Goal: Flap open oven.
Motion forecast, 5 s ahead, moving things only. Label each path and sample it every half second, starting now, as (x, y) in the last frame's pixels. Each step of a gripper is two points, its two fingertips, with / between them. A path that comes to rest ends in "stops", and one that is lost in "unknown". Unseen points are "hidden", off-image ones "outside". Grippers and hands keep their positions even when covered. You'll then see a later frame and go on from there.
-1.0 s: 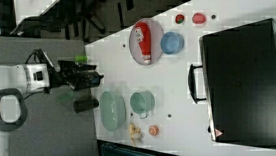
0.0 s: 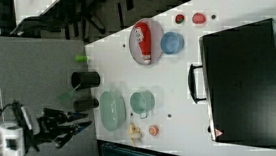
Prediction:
oven door with black handle: (202, 84) (202, 84) (202, 84) (202, 84) (202, 84) (201, 84) (199, 84) (196, 83) stops
robot gripper: (88, 115)/(92, 122) (113, 107)/(118, 112) (138, 99)/(143, 102) (168, 92)/(172, 94) (195, 86)/(198, 87) (200, 85)/(204, 86) (196, 83)/(199, 84) (191, 82)/(194, 83) (188, 82)/(190, 83) (186, 84)/(188, 85) (177, 82)/(179, 84)

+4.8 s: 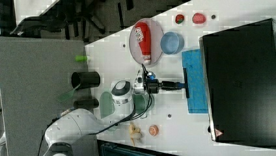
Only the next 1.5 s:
robot gripper: (185, 85)/(186, 86) (167, 77)/(168, 80) (149, 70)/(151, 73) (139, 66)/(141, 69)

